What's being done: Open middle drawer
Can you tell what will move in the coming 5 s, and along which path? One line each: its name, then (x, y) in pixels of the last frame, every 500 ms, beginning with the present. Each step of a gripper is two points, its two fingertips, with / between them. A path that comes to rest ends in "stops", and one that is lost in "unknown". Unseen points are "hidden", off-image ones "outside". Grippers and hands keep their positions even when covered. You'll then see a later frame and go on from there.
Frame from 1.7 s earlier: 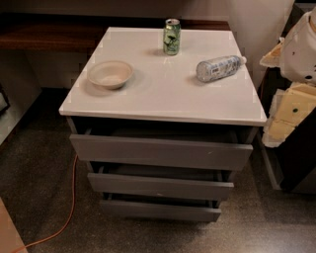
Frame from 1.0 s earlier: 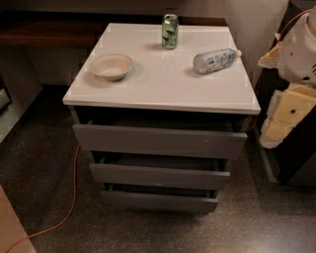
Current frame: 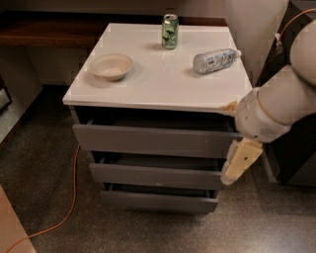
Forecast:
robot gripper: (220, 109)/(225, 182) (207, 121)/(216, 190) (201, 127)/(212, 194) (199, 132)/(211, 197) (198, 139)/(209, 199) (195, 145)/(206, 200) (190, 150)/(202, 203) (189, 156)/(201, 208) (188, 163)/(200, 212) (187, 164)/(199, 213) (187, 162)/(197, 209)

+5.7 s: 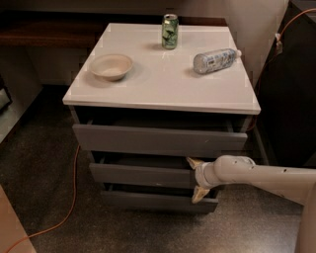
gray drawer: (159, 170) (159, 170) (159, 170) (159, 175) (159, 182) stops
robot gripper: (187, 158)/(194, 202) (187, 160)/(192, 198) (187, 168)/(189, 189) (188, 174)/(189, 188) (191, 187)/(191, 198) (190, 187)/(191, 198) (190, 187)/(191, 198) (190, 187)/(191, 198) (190, 187)/(191, 199) (190, 187)/(191, 199) (190, 187)/(193, 210)

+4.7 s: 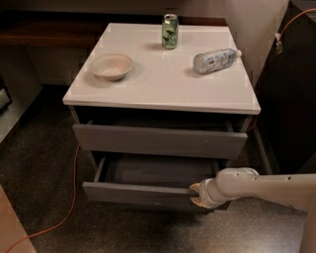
robot gripper: (190, 187)/(191, 199) (190, 186)/(195, 215) (187, 183)/(197, 227) (183, 181)/(196, 228) (183, 183)/(190, 215) (183, 183)/(185, 193) (182, 178)/(183, 181) (182, 178)/(183, 181) (179, 178)/(180, 181) (177, 177)/(178, 180) (175, 180)/(176, 183)

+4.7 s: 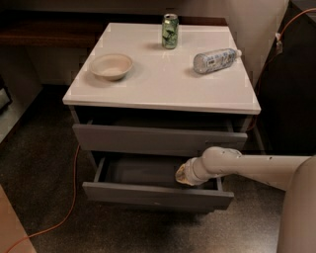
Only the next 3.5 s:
gray drawer: (159, 182) (159, 182) (158, 185) (158, 189) (157, 191) (157, 194) (157, 199) (157, 202)
robot gripper: (176, 177)/(177, 180) (174, 181)/(175, 184) (173, 187)/(174, 190) (171, 193)/(173, 196) (169, 198)/(170, 201) (170, 204)/(172, 207) (172, 212)/(174, 216) (173, 218)/(174, 221)

